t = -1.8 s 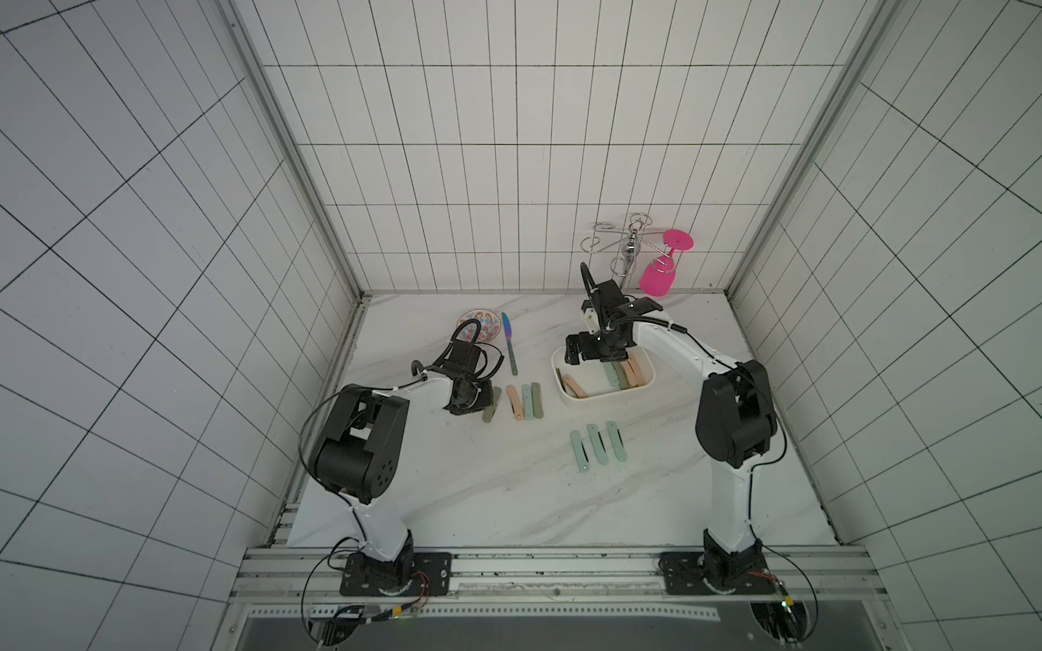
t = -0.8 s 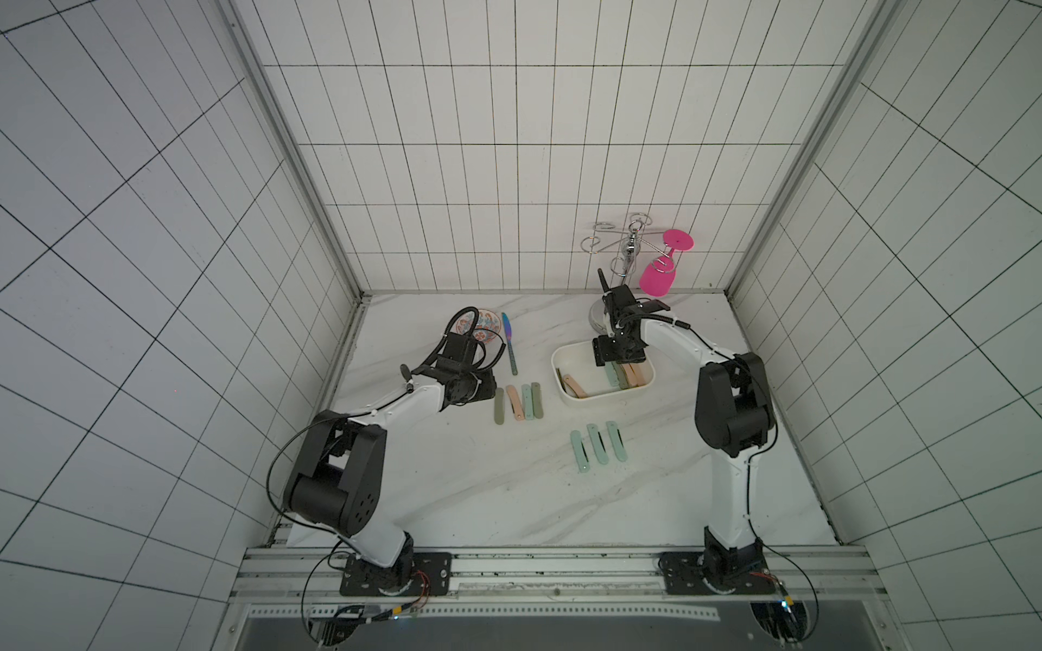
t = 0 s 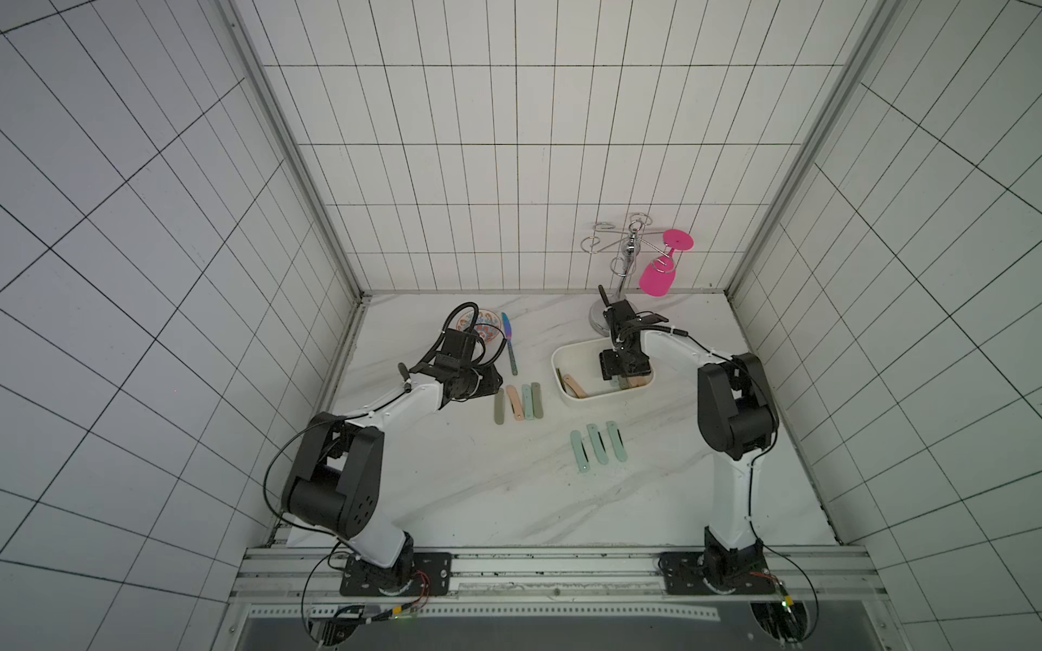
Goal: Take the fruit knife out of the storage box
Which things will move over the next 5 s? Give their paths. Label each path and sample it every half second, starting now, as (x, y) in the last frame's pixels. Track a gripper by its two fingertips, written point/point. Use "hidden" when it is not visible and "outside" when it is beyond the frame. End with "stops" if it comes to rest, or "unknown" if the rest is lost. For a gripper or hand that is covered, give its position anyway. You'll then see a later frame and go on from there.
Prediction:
peach folding fruit knife: (632, 373) (633, 373) (633, 372) (623, 370) (598, 371) (561, 380) (546, 388) (544, 389) (543, 389) (536, 388) (512, 392)
left gripper: (498, 391)/(503, 381) (499, 390)/(504, 380) (501, 388)/(505, 379) (504, 384)/(508, 375) (513, 376)/(517, 368) (529, 367)/(532, 360) (536, 366)/(540, 361) (537, 367)/(541, 362) (537, 367)/(540, 363) (531, 366)/(534, 362) (508, 373)/(512, 368)
right gripper: (606, 379)/(619, 378) (613, 379)/(625, 379) (616, 378)/(626, 378) (608, 375)/(616, 375) (588, 375)/(595, 375) (557, 384)/(562, 386) (543, 390)/(547, 394) (540, 391)/(544, 395) (536, 390)/(544, 395) (532, 385)/(547, 393) (542, 376)/(558, 384)

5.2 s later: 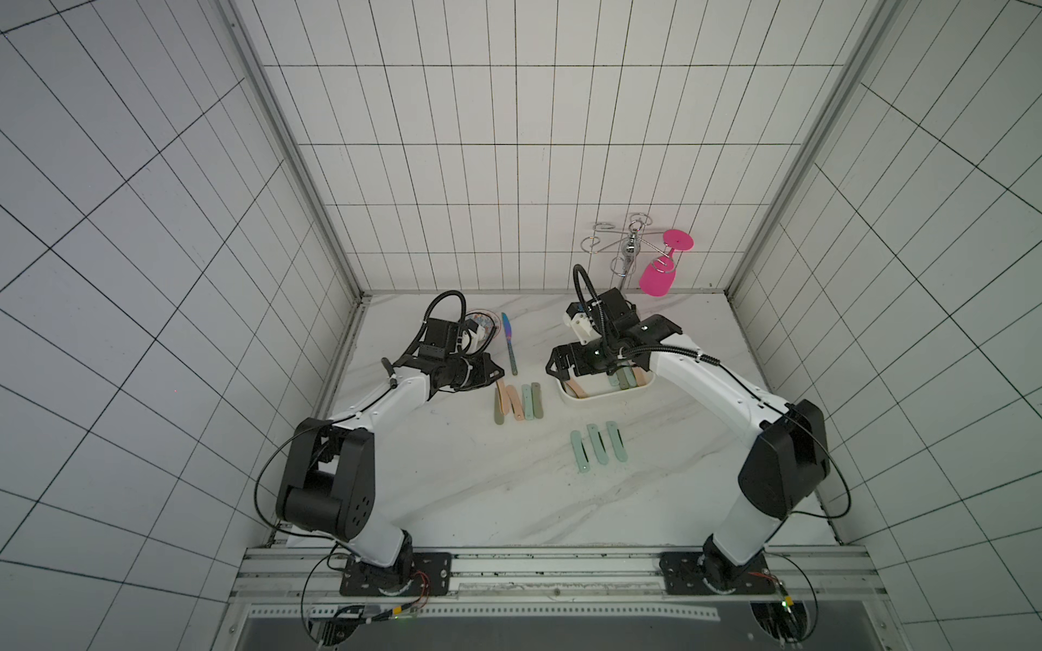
peach folding fruit knife: (503, 395) (497, 404) (490, 405) (484, 407) stops
left gripper: (500, 378)/(505, 373) (495, 387)/(500, 382) (489, 391)/(494, 386) (484, 394)/(488, 389) (484, 394)/(488, 389) (484, 394)/(488, 389) (484, 394)/(488, 389) (483, 395)/(488, 389) (479, 399)/(485, 391) (475, 403)/(482, 392) (474, 407)/(483, 396)

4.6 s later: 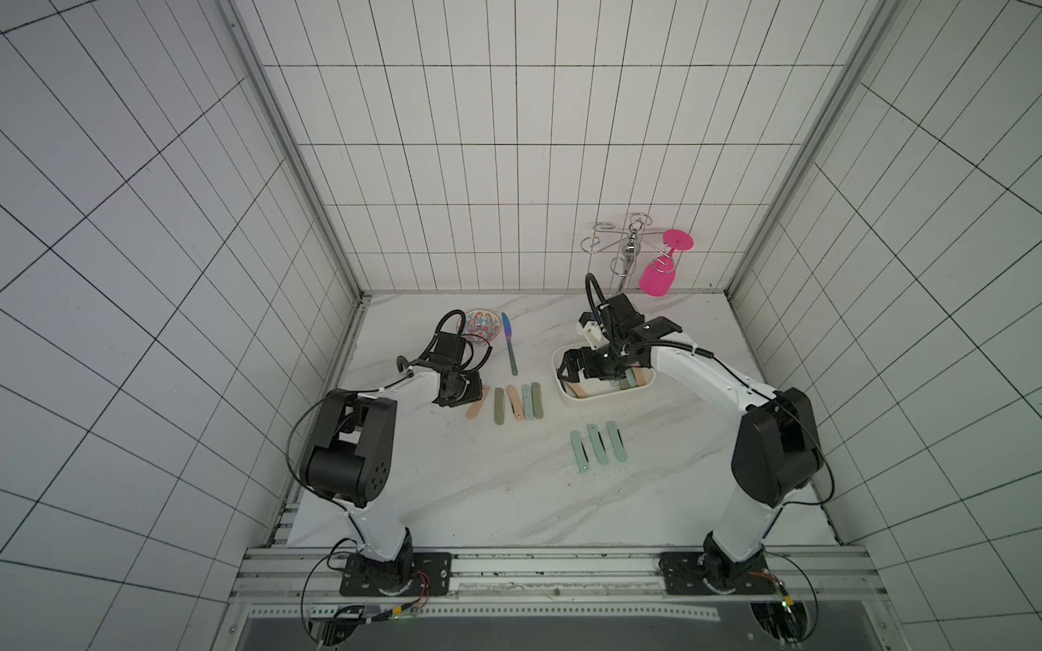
mint green folding fruit knife: (612, 376) (612, 376) (612, 376) (612, 376) (612, 376) (612, 376) (609, 374) (604, 371) (596, 365) (589, 363) (578, 405)
left gripper: (474, 404)/(482, 392) (474, 408)/(483, 397) (474, 412)/(483, 401) (480, 391)/(487, 378) (486, 384)/(492, 371) (490, 377)/(497, 365) stops
right gripper: (558, 376)/(573, 382) (558, 376)/(573, 382) (558, 376)/(573, 382) (575, 371)/(588, 376) (594, 374)/(605, 375) (600, 376)/(611, 376) (602, 374)/(611, 374) (598, 374)/(606, 374) (591, 368)/(600, 368) (584, 365)/(593, 365) (573, 407)/(581, 409)

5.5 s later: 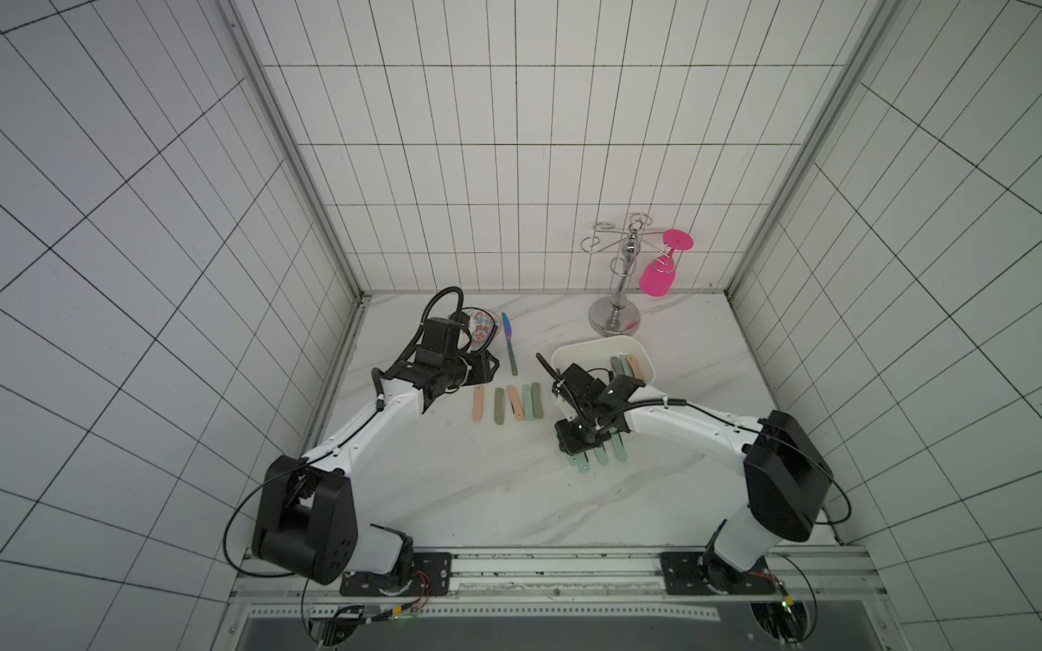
right gripper: (563, 451)/(571, 451) (561, 453)/(569, 453) (558, 455)/(566, 455) (556, 456)/(565, 456) (553, 454)/(564, 454) (556, 433)/(567, 433) (572, 387)/(582, 388) (571, 384)/(580, 384) (570, 390)/(580, 388) (578, 383)/(588, 382) (579, 379)/(589, 378)

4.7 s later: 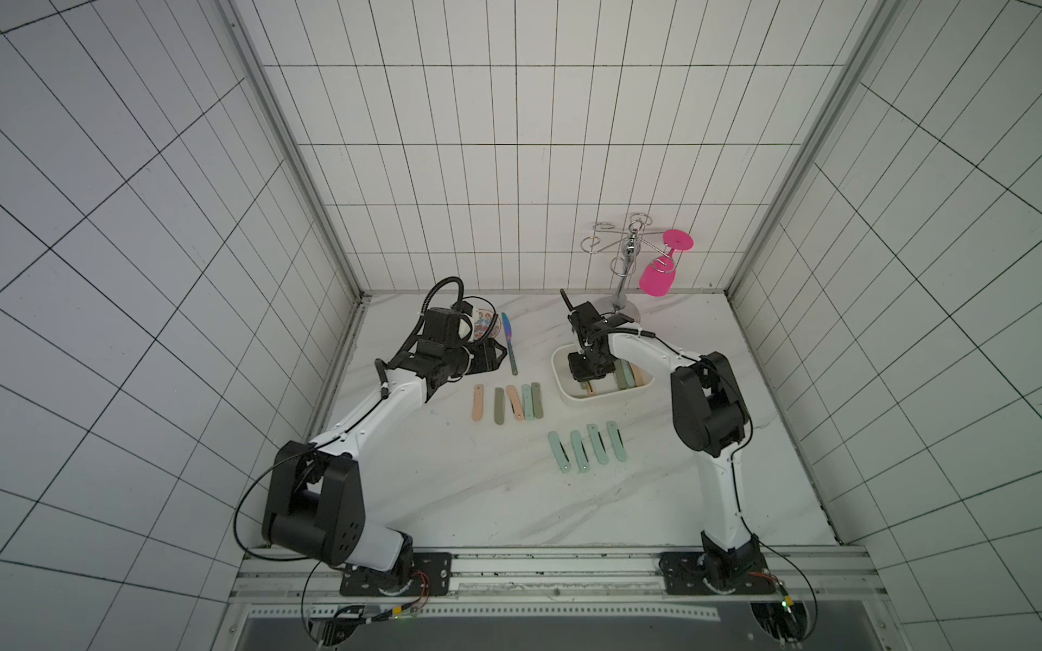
left gripper: (503, 360)/(508, 348) (504, 360)/(509, 348) (506, 360)/(511, 348) (508, 360)/(512, 349) (510, 360)/(515, 350) (511, 361)/(516, 351) (512, 361)/(517, 352) (513, 361)/(518, 352) (517, 361)/(522, 351) (524, 360)/(529, 350) (539, 356)/(543, 347)

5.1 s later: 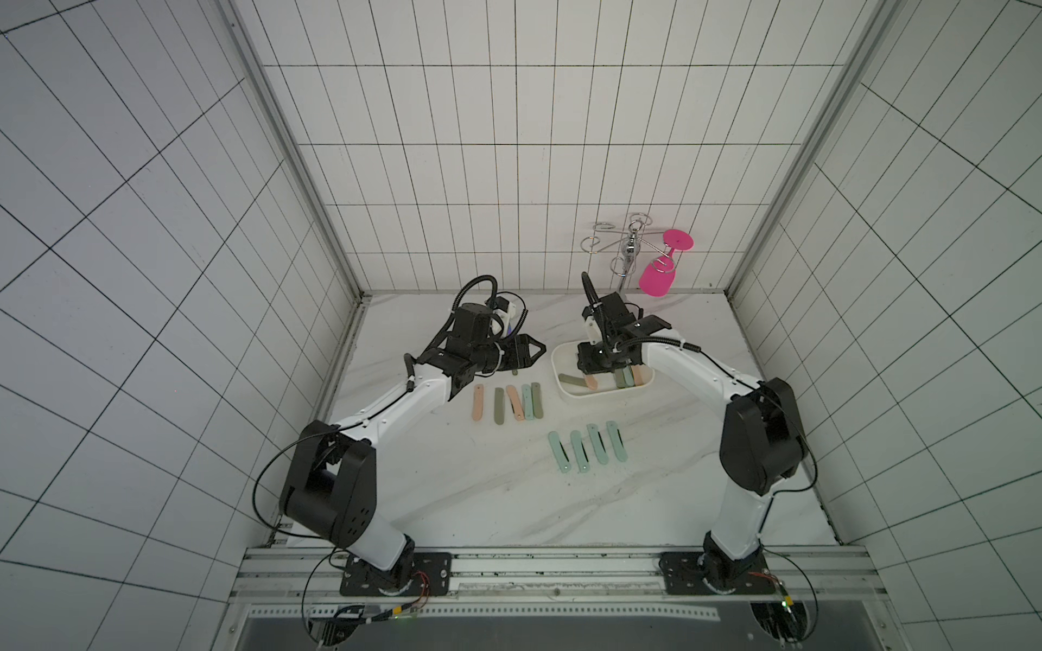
peach folding fruit knife: (589, 374) (570, 381) (568, 381) (566, 382) (559, 381) (523, 366) (482, 386) (462, 395) stops
left gripper: (542, 355)/(545, 347) (558, 361)/(562, 355) (558, 361)/(562, 355) (558, 362)/(561, 357) (554, 361)/(556, 357) (519, 350)/(523, 345) (480, 373)/(485, 369) (461, 381)/(467, 379) (458, 385)/(465, 384) stops
right gripper: (583, 373)/(591, 373) (562, 376)/(570, 381) (560, 376)/(568, 381) (558, 375)/(567, 381) (555, 373)/(568, 380) (550, 366)/(567, 376) (560, 376)/(576, 382) stops

